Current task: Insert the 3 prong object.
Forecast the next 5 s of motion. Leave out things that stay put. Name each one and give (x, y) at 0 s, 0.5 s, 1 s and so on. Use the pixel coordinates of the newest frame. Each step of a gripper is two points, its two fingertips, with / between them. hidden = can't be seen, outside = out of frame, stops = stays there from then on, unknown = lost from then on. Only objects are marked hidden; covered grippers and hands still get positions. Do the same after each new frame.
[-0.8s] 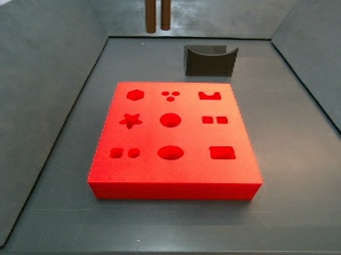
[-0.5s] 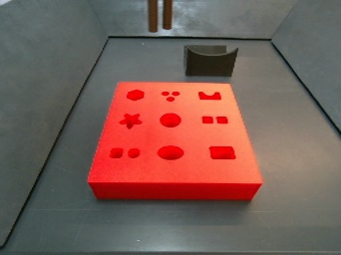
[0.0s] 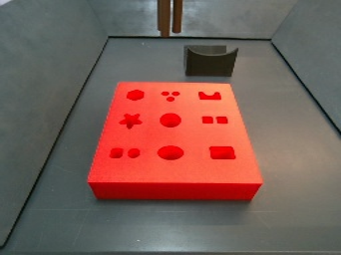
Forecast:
brown three-prong peg: (169, 11) (169, 11) (170, 12) (181, 14) (190, 28) (188, 40) (186, 47) (183, 54) (179, 61) (175, 66) (172, 68)
gripper: outside outside outside outside (207, 11)/(184, 14) (200, 26)/(181, 32) (197, 39)/(179, 45) (194, 42)/(175, 48) (189, 51)/(169, 55) (187, 55)/(168, 60) (183, 58)/(165, 62)

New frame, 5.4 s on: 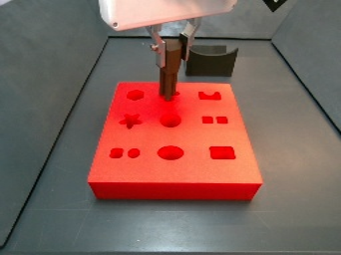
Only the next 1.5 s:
brown three-prong peg: (170, 69) (171, 69) (174, 78) (175, 91)
gripper: (181, 59)/(163, 64) (183, 59)/(165, 63) (185, 69)/(167, 74) (185, 82)/(168, 87)

